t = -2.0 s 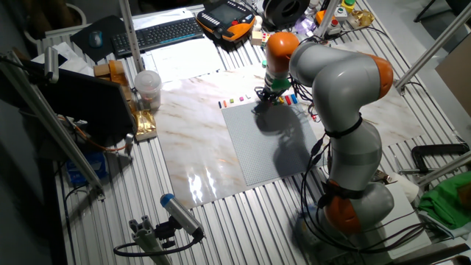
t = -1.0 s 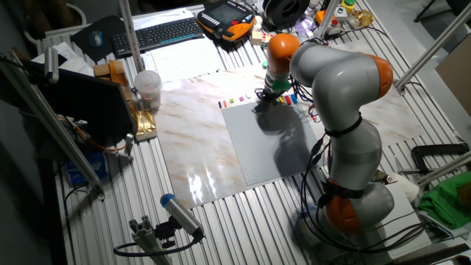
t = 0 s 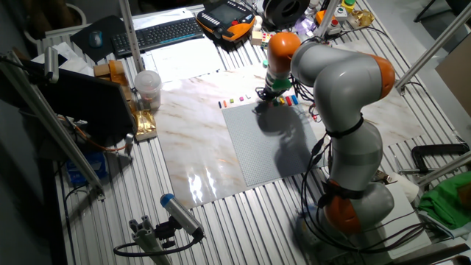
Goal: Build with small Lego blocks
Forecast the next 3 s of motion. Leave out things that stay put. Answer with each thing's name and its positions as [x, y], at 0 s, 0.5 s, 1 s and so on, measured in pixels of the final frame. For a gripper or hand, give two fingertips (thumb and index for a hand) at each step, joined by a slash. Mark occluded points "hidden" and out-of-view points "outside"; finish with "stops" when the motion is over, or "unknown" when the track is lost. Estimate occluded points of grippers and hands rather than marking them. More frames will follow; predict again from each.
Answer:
black robot gripper: [261, 102]/[266, 102] [262, 98]/[267, 97] [263, 94]/[268, 93] [264, 94]/[269, 93] stops
human hand: outside outside [185, 1]/[181, 5] [168, 4]/[164, 9] [155, 11]/[152, 16] [164, 16]/[163, 24] [182, 15]/[184, 25]

